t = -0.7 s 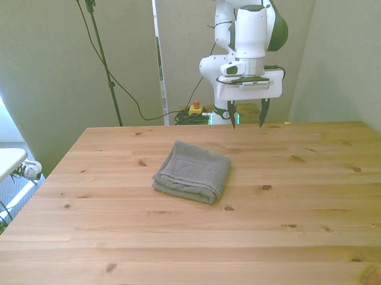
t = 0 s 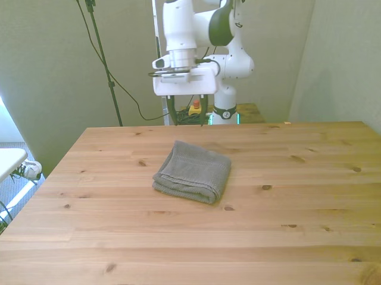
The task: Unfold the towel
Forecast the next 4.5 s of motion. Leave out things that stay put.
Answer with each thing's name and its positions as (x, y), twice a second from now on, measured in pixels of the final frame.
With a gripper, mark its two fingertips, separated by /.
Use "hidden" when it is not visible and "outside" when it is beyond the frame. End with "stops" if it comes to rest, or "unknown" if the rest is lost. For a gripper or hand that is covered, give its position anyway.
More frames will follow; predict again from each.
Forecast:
gray towel: (193, 172) (193, 172) (193, 172) (193, 172) (193, 172) (196, 173) (201, 175) (207, 176) (216, 179) (228, 182)
robot gripper: (176, 125)/(202, 126) (173, 138)/(196, 137) (169, 151)/(191, 149) (171, 155)/(186, 154) (175, 155)/(182, 155) (189, 152)/(193, 153) (211, 147)/(215, 147) (233, 142)/(237, 141) (254, 144)/(258, 141) (274, 149)/(280, 144)

